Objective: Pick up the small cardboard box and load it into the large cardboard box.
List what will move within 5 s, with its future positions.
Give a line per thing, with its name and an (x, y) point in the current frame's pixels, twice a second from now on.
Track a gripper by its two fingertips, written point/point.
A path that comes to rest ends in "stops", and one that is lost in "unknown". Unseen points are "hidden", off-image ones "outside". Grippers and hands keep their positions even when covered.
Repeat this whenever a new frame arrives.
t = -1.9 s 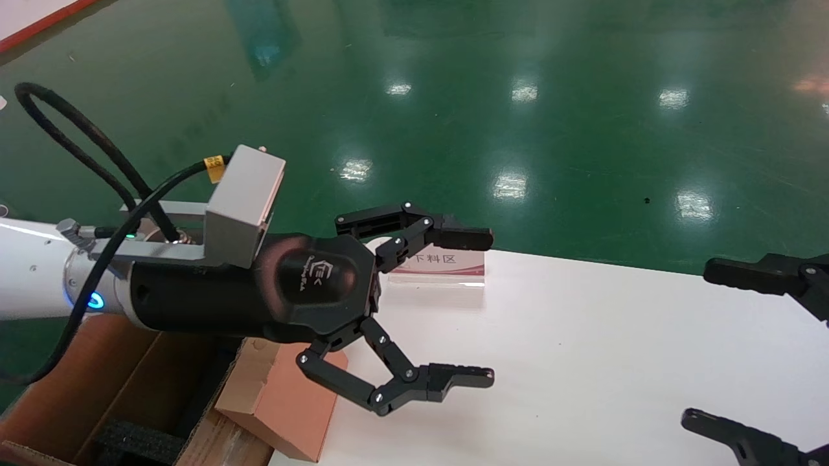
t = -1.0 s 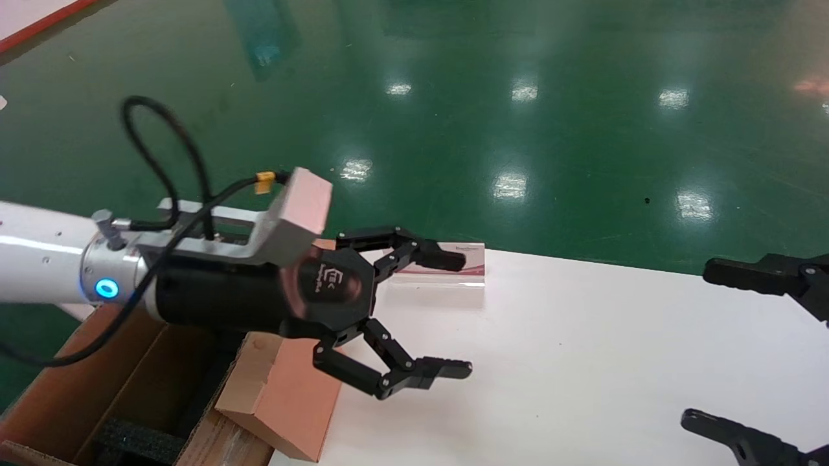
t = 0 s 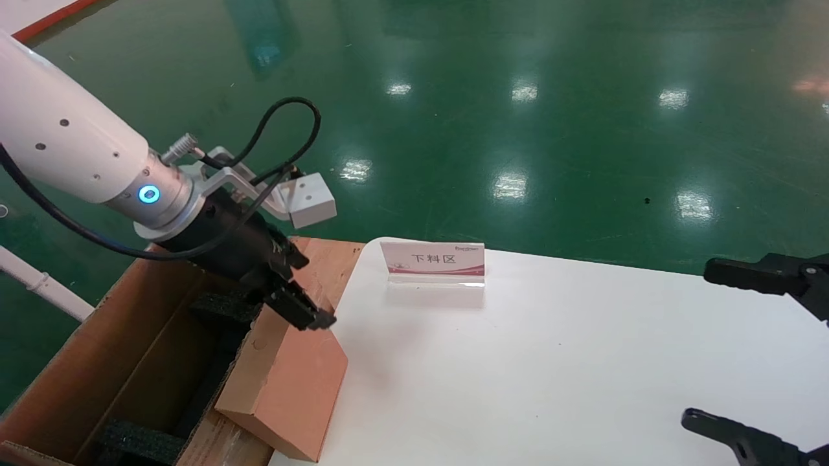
small cardboard box: (284, 374) (284, 374) (284, 374) (284, 374) (284, 374) (284, 374) (282, 374) (282, 379) (267, 212) (202, 200) (105, 292)
robot's left gripper: (335, 323)/(321, 274) (310, 333)/(292, 285) (291, 353)/(271, 306) (284, 374)/(265, 327) (285, 381)/(265, 334) (285, 380)/(266, 334) (284, 377)/(269, 340) (290, 352)/(281, 333) (292, 199)/(285, 189) (157, 166)/(150, 157) (88, 267)/(82, 259)
robot's right gripper: (691, 425)/(705, 268) (691, 425)/(705, 268) (691, 425)/(705, 269) (691, 425)/(705, 269) (691, 425)/(706, 268) (689, 421)/(703, 270) (675, 398)/(688, 281) (663, 358)/(669, 307) (662, 338)/(663, 324) stops

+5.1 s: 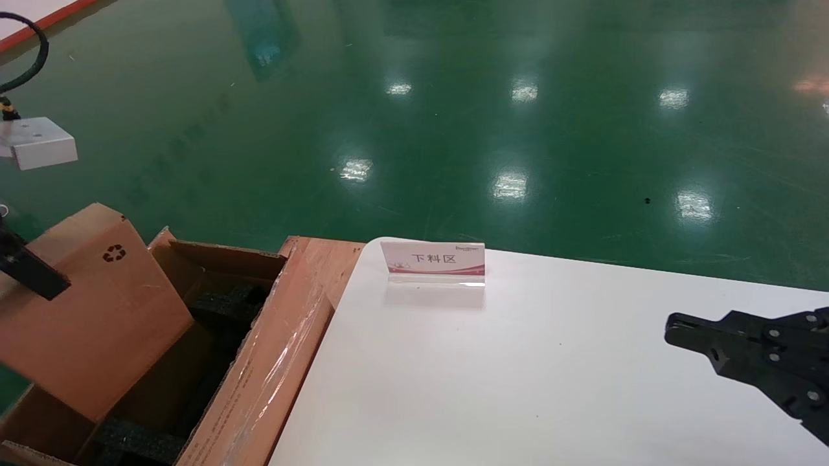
small cardboard box: (85, 311) (96, 322) (87, 348) (94, 342) (93, 343) (99, 339) (108, 328) (114, 337) (119, 349) (152, 373) (184, 396)
robot's left gripper: (87, 277)/(80, 268) (93, 301)/(85, 294) (90, 325)/(82, 318) (97, 323)/(89, 317) (96, 324)/(88, 319) (103, 319)/(95, 314) (115, 308)/(107, 303) (115, 322)/(107, 317) (114, 328)/(105, 322) (117, 330)/(99, 318) (159, 306)/(130, 281)
robot's right gripper: (662, 334)/(663, 327) (662, 337)/(663, 325) (663, 357)/(669, 307) (674, 396)/(687, 282) (689, 421)/(703, 270) stops

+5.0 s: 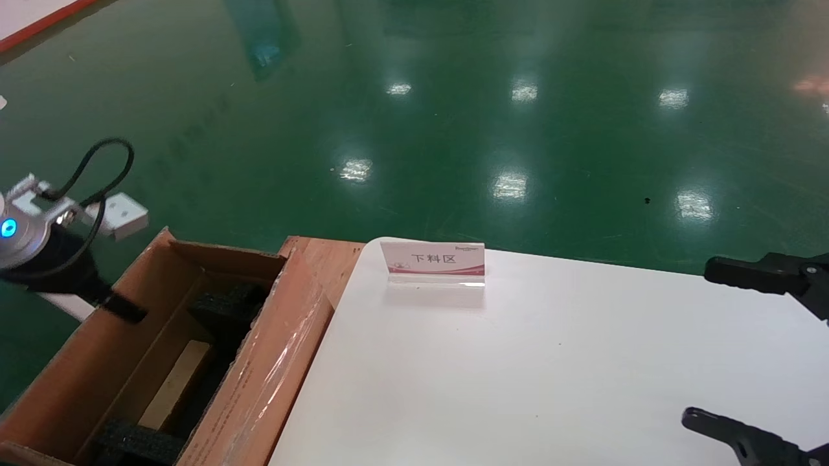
robot's left gripper: (159, 306)/(130, 281) (253, 237)/(220, 204) (285, 237)/(255, 202) (371, 278)/(352, 232) (451, 329)/(441, 266) (501, 370)/(499, 279) (488, 381)/(492, 264) stops

